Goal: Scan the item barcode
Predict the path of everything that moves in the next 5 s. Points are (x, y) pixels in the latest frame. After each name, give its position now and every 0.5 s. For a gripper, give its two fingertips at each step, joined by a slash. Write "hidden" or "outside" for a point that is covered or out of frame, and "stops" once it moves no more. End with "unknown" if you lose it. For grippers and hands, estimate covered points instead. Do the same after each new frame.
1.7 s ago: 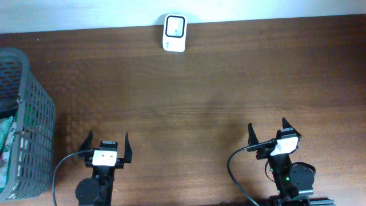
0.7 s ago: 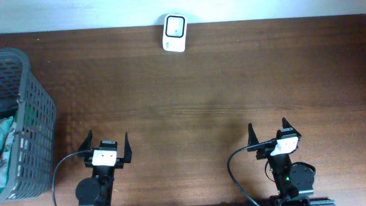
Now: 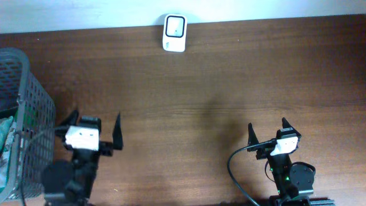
jar with green lid: hidden hidden hidden hidden hidden (7, 95) (60, 63) (143, 70) (207, 109) stops
robot's left gripper: (80, 111)/(119, 115) (97, 83)/(128, 88) outside (8, 125)/(27, 104) (21, 128)/(37, 111) (11, 118)/(24, 104) outside/(9, 53) (172, 70)/(189, 73) (199, 103)/(221, 112) (177, 55)/(205, 61) outside

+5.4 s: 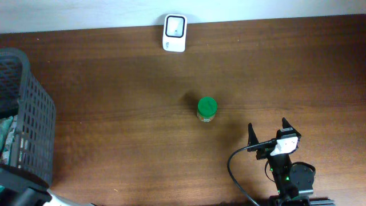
light teal packet: (3, 130) (3, 130) (3, 130) (3, 130) (3, 130) (3, 130) (3, 130) (3, 130) hidden hidden (61, 82)
robot's left gripper: outside outside outside outside (128, 91)/(128, 91) (162, 117)/(177, 119) (13, 83)/(35, 68) outside outside/(2, 135) outside (119, 97)/(119, 97)

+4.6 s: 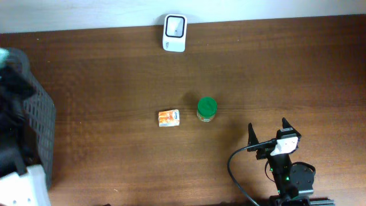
small orange pack: (169, 118) (169, 118) (169, 118) (169, 118) (169, 118) (169, 118) (169, 118) (169, 118) (171, 119) (175, 122) (180, 124)
light teal packet: (2, 55) (83, 91) (142, 118) (142, 118) (142, 118) (142, 118) (142, 118) (142, 118) (145, 119) (153, 120) (160, 122)
large green and white flat package: hidden hidden (2, 157) hidden hidden hidden (6, 124) (73, 119) (117, 115) (123, 114) (129, 112)
grey plastic basket: (17, 124) (17, 124) (17, 124) (17, 124) (17, 124) (17, 128) (18, 131) stops
robot's left gripper: outside (135, 109)/(135, 109) (120, 97)/(149, 91) outside (5, 135)/(27, 125) (12, 140)/(12, 140) outside (110, 88)/(110, 88) (157, 101)/(157, 101) (130, 102)/(152, 91) outside/(17, 62)

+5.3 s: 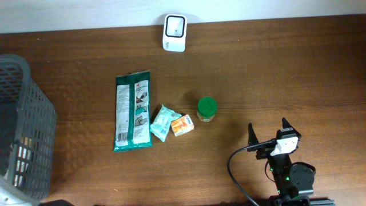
white tube with gold cap: hidden hidden hidden hidden (5, 84) (43, 87) (106, 93) (170, 99) (196, 102) stops
robot's left gripper: outside outside/(28, 151) (25, 144)/(37, 140) (21, 154)/(31, 149) outside (92, 33)/(97, 33) (194, 84)/(198, 84) (167, 69)/(186, 71) (88, 56)/(114, 64) stops
robot's right gripper: (249, 126)/(280, 122) (249, 126)/(280, 122) (249, 126)/(280, 122) (249, 126)/(280, 122) (249, 126)/(280, 122) (249, 126)/(280, 122) (249, 126)/(280, 122) (249, 126)/(280, 122) (239, 129)/(267, 120) (224, 91)/(247, 84) (201, 103)/(223, 98)

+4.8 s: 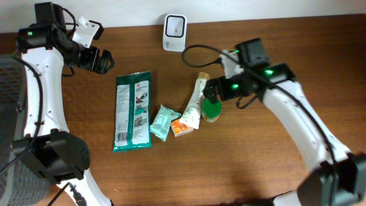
jar with green lid: (211, 109) (212, 110) (192, 104) (180, 83) (181, 35) (209, 24) (251, 52) (275, 86) stops
robot's right gripper: (205, 92)/(229, 86) (202, 107)/(222, 104) (210, 109)/(220, 109) (173, 87)/(174, 86) (180, 24)/(190, 17) (181, 27)/(186, 19) (264, 64)/(276, 64) (265, 81)/(289, 87) (203, 95)/(203, 95) (201, 95)/(201, 95) (184, 98)/(195, 97)

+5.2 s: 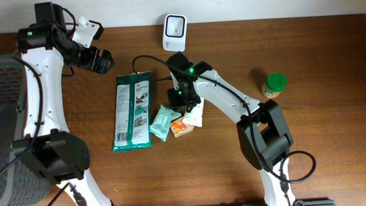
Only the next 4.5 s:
white tube with gold cap: (194, 99) (203, 98) (206, 98) (205, 100) (197, 105) (193, 109) (191, 107) (195, 106) (203, 106) (211, 106)
robot's right gripper: (173, 106)/(182, 104) (200, 104)/(210, 101) (202, 105)/(212, 99) (215, 109)/(216, 108) (187, 113)/(187, 113) (197, 106)/(197, 106) (187, 99)/(187, 99) (202, 96)/(204, 96) (208, 102)/(221, 104) (201, 102)/(201, 102)

